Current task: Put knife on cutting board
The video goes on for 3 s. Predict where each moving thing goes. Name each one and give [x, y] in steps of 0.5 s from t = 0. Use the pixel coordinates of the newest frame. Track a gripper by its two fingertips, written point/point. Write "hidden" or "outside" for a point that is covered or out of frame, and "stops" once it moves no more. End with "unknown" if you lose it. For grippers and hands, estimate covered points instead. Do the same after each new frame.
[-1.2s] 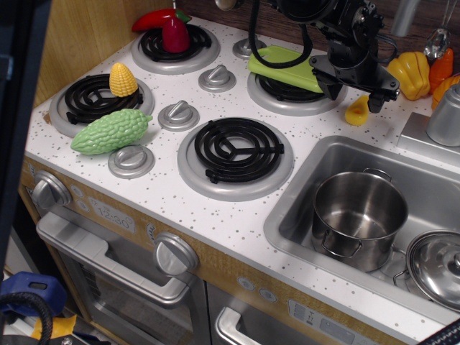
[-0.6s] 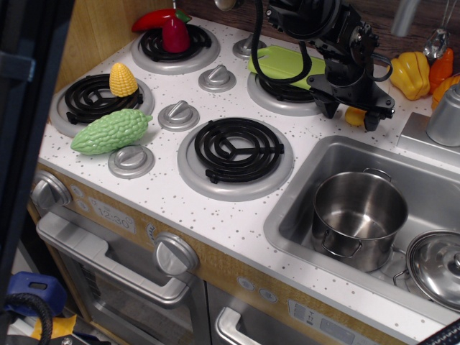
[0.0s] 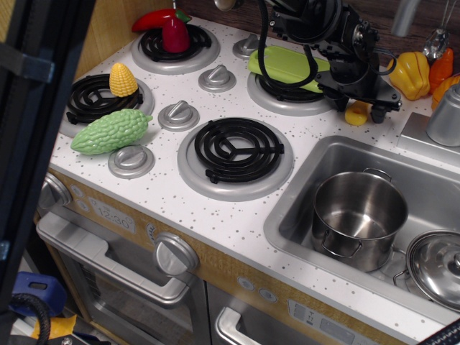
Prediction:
toy knife with yellow handle: [364, 101] [362, 98] [360, 84] [346, 69] [325, 64] [304, 59] [292, 56]
black robot gripper: [340, 111]/[377, 122] [340, 109]/[370, 118] [338, 95]/[367, 105] [323, 79]/[351, 91] [300, 72]/[328, 86] [277, 65]/[305, 81] [264, 60]/[291, 78]

